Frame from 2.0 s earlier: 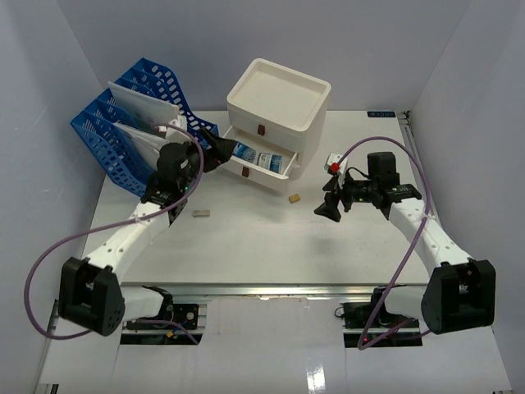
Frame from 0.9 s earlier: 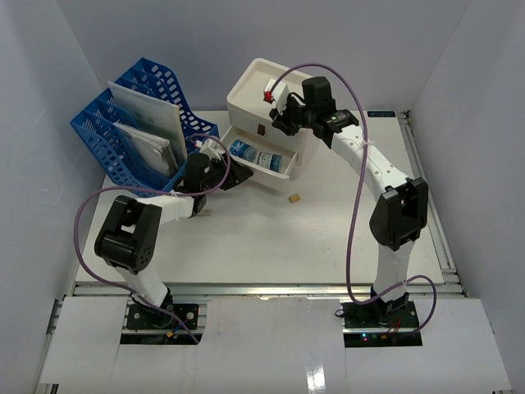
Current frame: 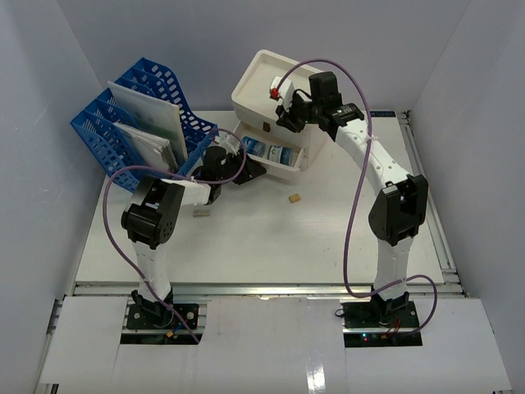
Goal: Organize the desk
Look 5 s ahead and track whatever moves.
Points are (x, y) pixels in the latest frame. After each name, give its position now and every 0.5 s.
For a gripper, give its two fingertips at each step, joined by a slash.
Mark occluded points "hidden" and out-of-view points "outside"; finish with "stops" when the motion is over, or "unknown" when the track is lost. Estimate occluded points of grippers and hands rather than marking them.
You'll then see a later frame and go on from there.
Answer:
white drawer cabinet: (283, 110) (286, 109) (301, 109) stops
white drawer with brown handle: (267, 151) (267, 150) (278, 144) stops
blue and white containers: (268, 151) (269, 149) (278, 142) stops
robot's left gripper: (258, 171)/(264, 169) (256, 163)/(265, 162) (260, 149)/(270, 149) (244, 130)/(261, 127) (246, 137)/(262, 125) (251, 136)/(264, 125) (239, 140)/(255, 127) (243, 153)/(257, 141) (249, 149)/(259, 139) (253, 146)/(260, 140) (253, 146)/(259, 140)
robot's right gripper: (276, 124)/(278, 120) (278, 120)/(281, 116) (292, 115)/(294, 111) (289, 119)/(294, 112) (288, 119)/(293, 111) (285, 120)/(290, 112) (289, 117)/(294, 109) (289, 116)/(294, 109) (289, 117)/(293, 111) stops

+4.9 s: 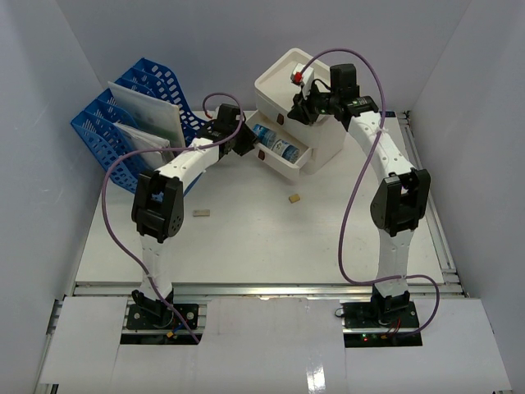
white drawer cabinet: (302, 109) (299, 109) (301, 109) (311, 109) (316, 108) (316, 108) (316, 108) (312, 108) (303, 108) (293, 111) (306, 109)
white drawer with brown handle: (278, 145) (276, 149) (278, 143) (282, 136) (285, 132) (289, 132) (293, 132) (290, 135) (285, 139) (280, 141) (291, 132)
blue and white containers: (276, 144) (273, 146) (276, 140) (280, 132) (285, 128) (290, 129) (295, 130) (292, 131) (287, 135) hidden hidden
robot's left gripper: (253, 146)/(260, 140) (251, 149)/(258, 144) (253, 140)/(260, 135) (258, 128)/(265, 124) (262, 121)/(268, 118) (273, 119)/(277, 117) (284, 131)/(290, 129) (260, 121)/(264, 121) (267, 160)/(269, 159) (273, 150)/(275, 150) (277, 137)/(280, 137)
robot's right gripper: (287, 117)/(290, 111) (285, 119)/(288, 113) (289, 114)/(293, 107) (291, 110)/(296, 102) (292, 108)/(297, 102) (298, 107)/(302, 101) (294, 109)/(298, 104) (293, 110)/(297, 106) (285, 116)/(288, 112) (273, 130)/(274, 127) (287, 115)/(291, 109)

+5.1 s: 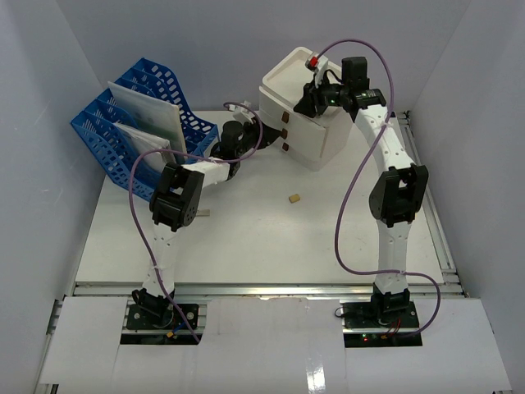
white drawer cabinet: (308, 108) (308, 108) (310, 108) (312, 108) (312, 107) (313, 107) (313, 107) (312, 107) (310, 108) (304, 108) (295, 110)
white drawer with brown handle: (294, 130) (294, 130) (294, 130) (295, 128) (297, 126) (297, 126) (297, 126) (297, 126) (296, 128) (292, 130) (282, 136)
robot's left gripper: (278, 133)/(280, 132) (275, 136)/(280, 135) (277, 124)/(283, 123) (280, 123)/(285, 121) (284, 119)/(285, 118) (277, 136)/(281, 133) (265, 133)/(271, 131) (260, 146)/(267, 145) (252, 149)/(260, 150) (242, 162)/(252, 163) (243, 173)/(255, 176)
robot's right gripper: (293, 111)/(298, 104) (292, 115)/(306, 98) (297, 113)/(308, 100) (298, 110)/(304, 102) (298, 109)/(303, 102) (297, 111)/(304, 101) (297, 108)/(302, 102) (297, 108)/(300, 104) (296, 110)/(299, 105) (293, 114)/(296, 109) (278, 124)/(281, 119)

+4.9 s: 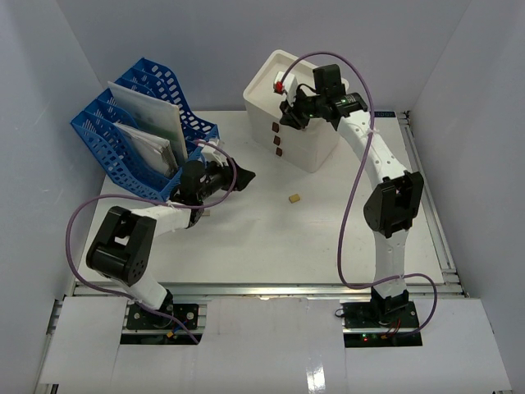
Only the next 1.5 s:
robot's left gripper: (243, 171)/(255, 173) (246, 178)/(258, 180) (249, 177)/(260, 181) (251, 180)/(263, 183)
robot's right gripper: (280, 124)/(282, 118) (282, 120)/(285, 116) (288, 114)/(291, 109) (285, 119)/(291, 108)

